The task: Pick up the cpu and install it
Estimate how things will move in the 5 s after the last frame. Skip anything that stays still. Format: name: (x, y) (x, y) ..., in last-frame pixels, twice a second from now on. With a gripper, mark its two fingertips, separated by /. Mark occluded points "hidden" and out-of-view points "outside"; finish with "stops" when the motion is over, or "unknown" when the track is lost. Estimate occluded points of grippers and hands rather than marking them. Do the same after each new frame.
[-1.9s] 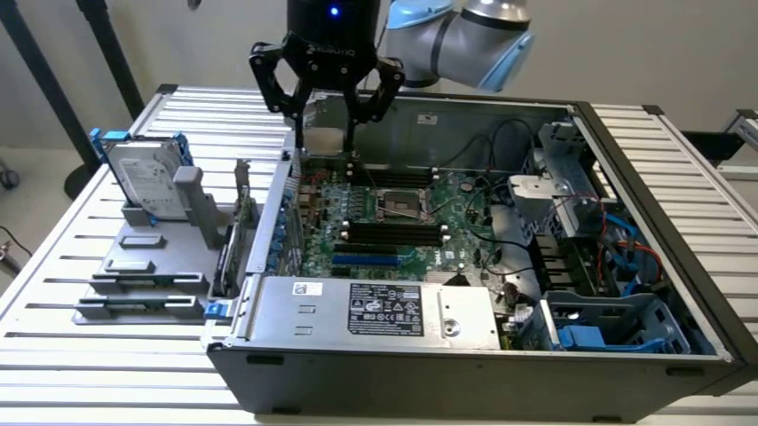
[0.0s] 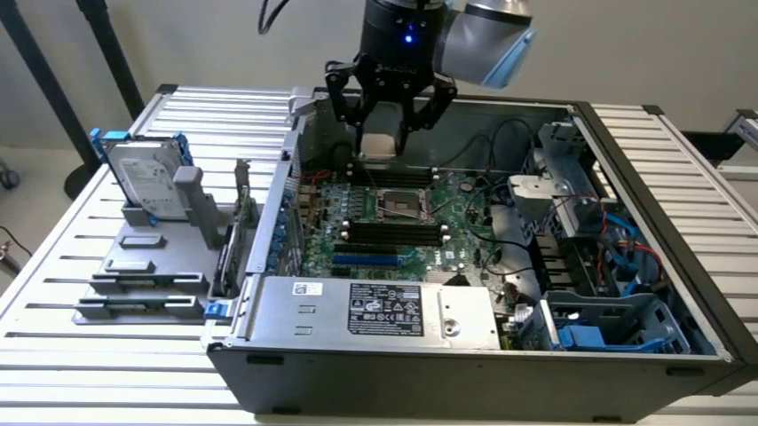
silver square CPU: (378, 147) (384, 149) (390, 150) (395, 152) (400, 154) (404, 155) (408, 156) (410, 156) stops
gripper: (395, 152)/(359, 149) (401, 155)/(366, 152) (405, 156)/(371, 153) (410, 157)/(377, 155) (416, 160)/(383, 157) (420, 161)/(388, 159) (423, 162)/(391, 159) (425, 163)/(394, 160) stops

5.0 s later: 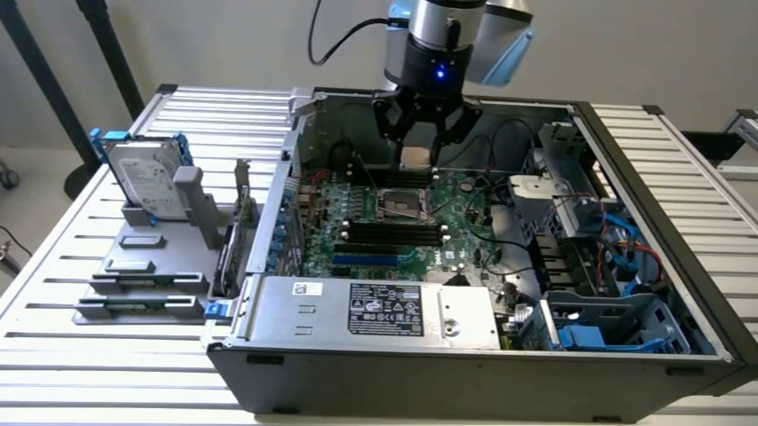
silver square CPU: (415, 157) (408, 162) (405, 166) (404, 170) stops
gripper: (430, 162)/(399, 160) (422, 166)/(392, 164) (419, 170)/(389, 167) (418, 174)/(389, 172) stops

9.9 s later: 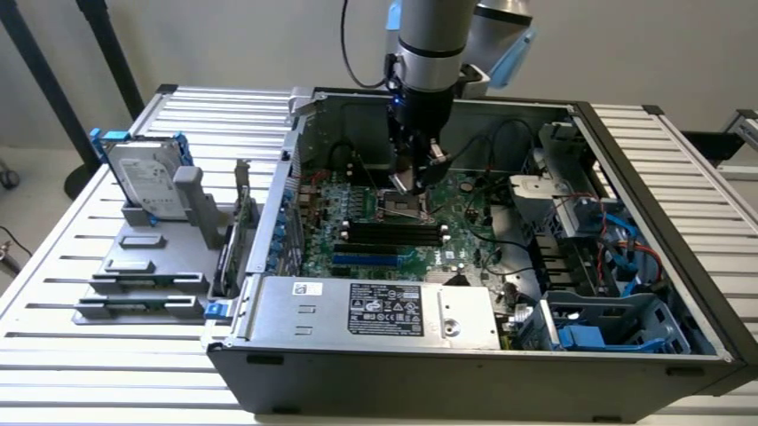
silver square CPU: (405, 181) (405, 183) (405, 184) (405, 185) (404, 187) (404, 188) (403, 190) (400, 192) stops
gripper: (416, 192)/(403, 173) (416, 194)/(404, 174) (415, 196)/(406, 176) (414, 197)/(407, 177) (412, 199)/(408, 179) (407, 201)/(404, 181) (404, 203)/(402, 182) (401, 206)/(399, 185) stops

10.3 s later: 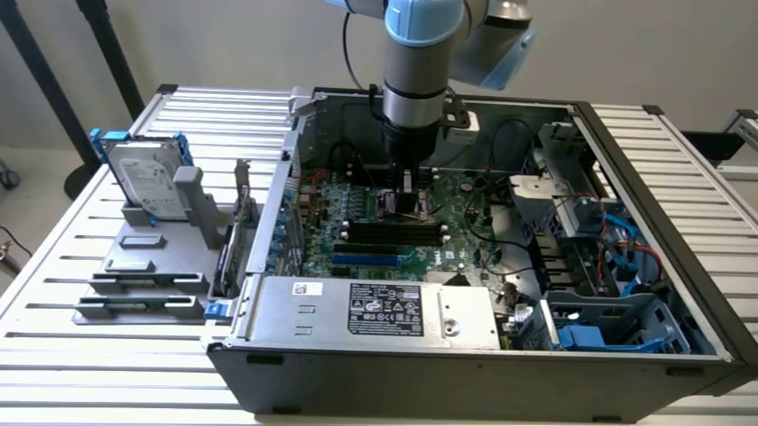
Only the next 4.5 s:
gripper: (401, 217)/(400, 192) (402, 213)/(401, 189) (400, 210)/(399, 185) (395, 207)/(394, 182) (385, 201)/(385, 184) (375, 197)/(375, 188) stops

